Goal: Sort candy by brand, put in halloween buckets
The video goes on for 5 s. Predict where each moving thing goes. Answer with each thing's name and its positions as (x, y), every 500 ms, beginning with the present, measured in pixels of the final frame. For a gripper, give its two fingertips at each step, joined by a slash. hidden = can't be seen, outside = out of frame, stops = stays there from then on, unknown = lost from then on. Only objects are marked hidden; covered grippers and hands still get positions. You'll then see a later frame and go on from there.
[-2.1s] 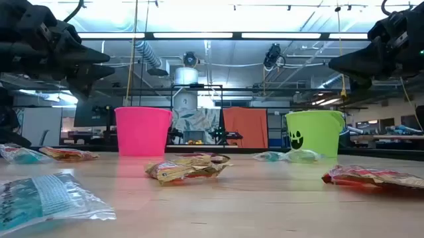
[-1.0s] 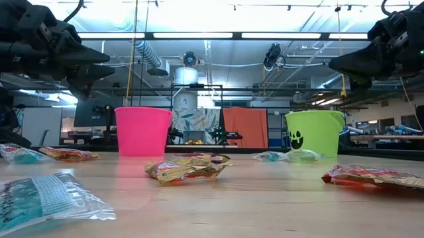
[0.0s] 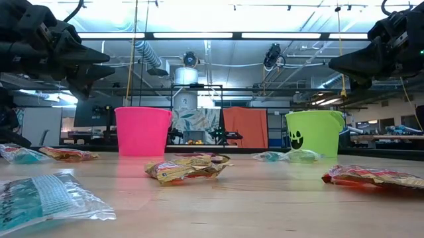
robot's left gripper: (114, 71)/(108, 60) (114, 71)/(108, 60) (113, 71)/(108, 60) (116, 63)/(111, 52) (118, 52)/(116, 43) (121, 58)/(121, 51) (121, 58)/(121, 51) (121, 63)/(121, 56) stops
robot's right gripper: (331, 63)/(328, 66) (331, 63)/(328, 66) (331, 63)/(328, 66) (329, 58)/(327, 61) (323, 27)/(322, 31) (272, 71)/(273, 72) (273, 108)/(273, 108) (296, 123)/(296, 124) (297, 137)/(301, 141) (300, 153)/(305, 157) (298, 156)/(300, 158)

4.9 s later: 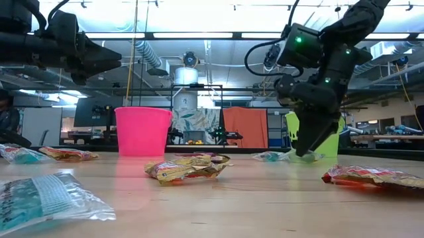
pale green candy in clear wrapper: (303, 156) (300, 134) (297, 112) (294, 90) (304, 95) hidden hidden hidden hidden hidden hidden
robot's left gripper: (121, 64)/(121, 58) (121, 64)/(121, 57) (121, 64)/(121, 57) (121, 63)/(121, 56) (121, 63)/(121, 55) (121, 63)/(121, 55) (127, 71)/(126, 64) (157, 106)/(157, 107) (186, 130)/(184, 132) (195, 121)/(186, 118) (203, 117)/(195, 119)
robot's right gripper: (298, 156)/(302, 159) (296, 155)/(296, 155) (284, 127)/(284, 127) (295, 91)/(295, 90) (306, 97)/(306, 97) (302, 100)/(306, 97) (237, 50)/(241, 53) (229, 2)/(232, 8) (240, 7)/(242, 12) outside outside/(260, 4)

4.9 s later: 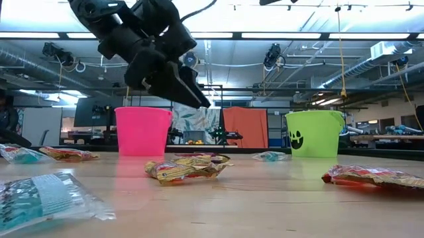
gold and magenta candy packet: (202, 158) (202, 158) (205, 157) (209, 155) (196, 111) (170, 87) (150, 93) hidden hidden hidden hidden
robot's left gripper: (208, 107)/(199, 108) (193, 153)/(181, 165) (201, 149)/(194, 164) (199, 154)/(198, 156) (196, 120)/(196, 121) (164, 70)/(164, 71) (143, 91)/(143, 91) (143, 93)/(145, 99) (180, 67)/(183, 70) (180, 64)/(183, 65) (181, 64)/(183, 65)
robot's right gripper: outside/(260, 4) outside/(260, 3) outside/(259, 3) outside outside/(263, 3) (263, 2)/(265, 6) (263, 1)/(265, 5) (263, 1)/(265, 5) (278, 68)/(277, 69) (280, 97)/(274, 99) (280, 138)/(271, 136)

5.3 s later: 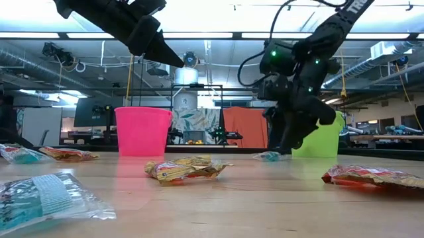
teal candy in clear wrapper: (271, 157) (266, 151) (267, 145) (274, 83) (287, 85) (300, 87) hidden hidden hidden hidden hidden
robot's left gripper: (181, 64)/(183, 65) (181, 64)/(183, 65) (181, 64)/(183, 65) (181, 64)/(183, 65) (181, 64)/(183, 65) (181, 64)/(183, 65) (181, 64)/(183, 65) (181, 64)/(183, 65) (147, 100)/(147, 103) (87, 122)/(86, 126) (94, 103)/(96, 105)
robot's right gripper: (280, 154)/(269, 152) (276, 161)/(268, 160) (273, 153)/(272, 153) (280, 88)/(279, 86) (298, 63)/(298, 61) (311, 91)/(311, 91) (312, 98)/(313, 98) (308, 99)/(313, 98) (291, 84)/(295, 86) (286, 78)/(289, 81) (279, 68)/(280, 73)

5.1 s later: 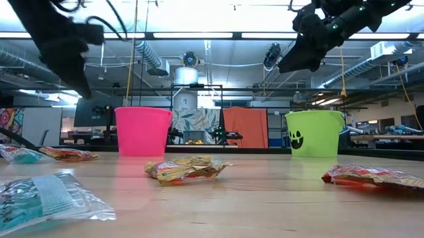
gold and red candy packet: (69, 155) (69, 155) (69, 155) (71, 155) (74, 155) (77, 155) (90, 155) (92, 155) (99, 156) (108, 156) (122, 152)
robot's left gripper: (87, 96)/(89, 97) (72, 112)/(74, 112) (64, 139)/(68, 140) (61, 152)/(67, 151) (71, 149)/(78, 145) (64, 154)/(70, 150) (74, 149)/(81, 143) (74, 149)/(72, 146) (74, 161)/(66, 162) (85, 161)/(85, 161) (101, 152)/(101, 152)
robot's right gripper: (278, 66)/(279, 72) (277, 66)/(279, 71) (276, 64)/(277, 69) (276, 64)/(277, 70) (276, 62)/(276, 67) (276, 61)/(276, 67) (276, 61)/(276, 67) (276, 61)/(276, 67) (276, 62)/(276, 67) (274, 59)/(275, 65) (274, 58)/(275, 64)

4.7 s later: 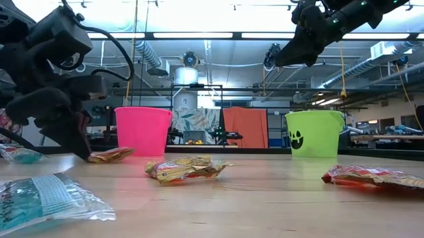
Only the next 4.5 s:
gold and red candy packet: (110, 155) (130, 146) (145, 124) (146, 104) (147, 83) (144, 90) hidden hidden hidden hidden
robot's left gripper: (90, 159)/(90, 159) (113, 140)/(113, 140) (132, 105)/(132, 105) (136, 90)/(136, 90) (138, 66)/(138, 66) (135, 71)/(135, 71) (138, 82)/(140, 84) (154, 82)/(157, 82) (161, 94)/(162, 92) (173, 125)/(171, 119)
robot's right gripper: (274, 59)/(275, 65) (274, 58)/(275, 64) (276, 61)/(277, 67) (277, 61)/(277, 67) (278, 64)/(278, 69) (280, 66)/(280, 71) (281, 68)/(281, 72) (280, 68)/(281, 73) (280, 65)/(279, 72) (281, 65)/(278, 74)

